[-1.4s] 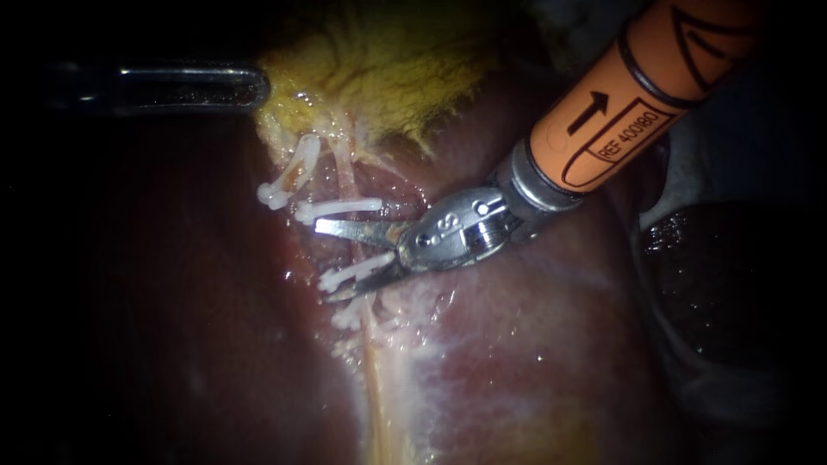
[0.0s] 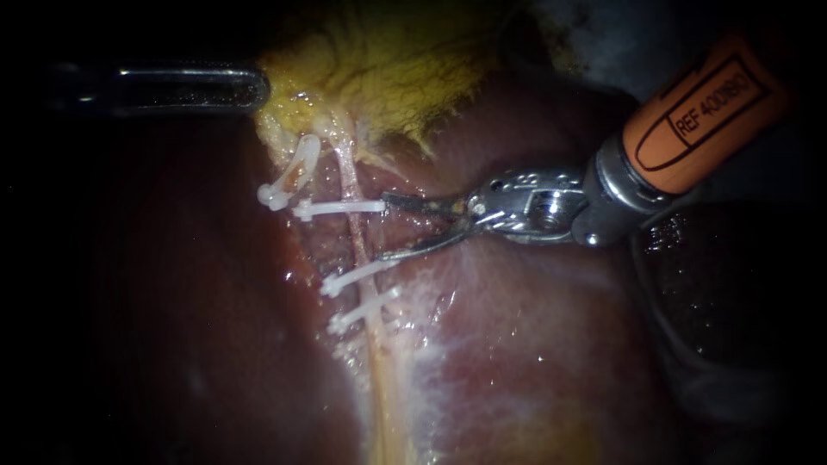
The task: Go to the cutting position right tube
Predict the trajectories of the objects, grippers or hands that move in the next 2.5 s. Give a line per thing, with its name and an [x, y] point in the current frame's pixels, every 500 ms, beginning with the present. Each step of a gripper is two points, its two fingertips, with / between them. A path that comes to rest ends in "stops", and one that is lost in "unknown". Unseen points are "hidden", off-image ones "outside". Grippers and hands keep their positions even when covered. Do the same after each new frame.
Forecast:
right gripper: [384, 196]/[380, 258] [373, 211]/[368, 266] [348, 224]/[350, 272] [309, 235]/[327, 278] [279, 247]/[311, 294] [260, 248]/[298, 298]

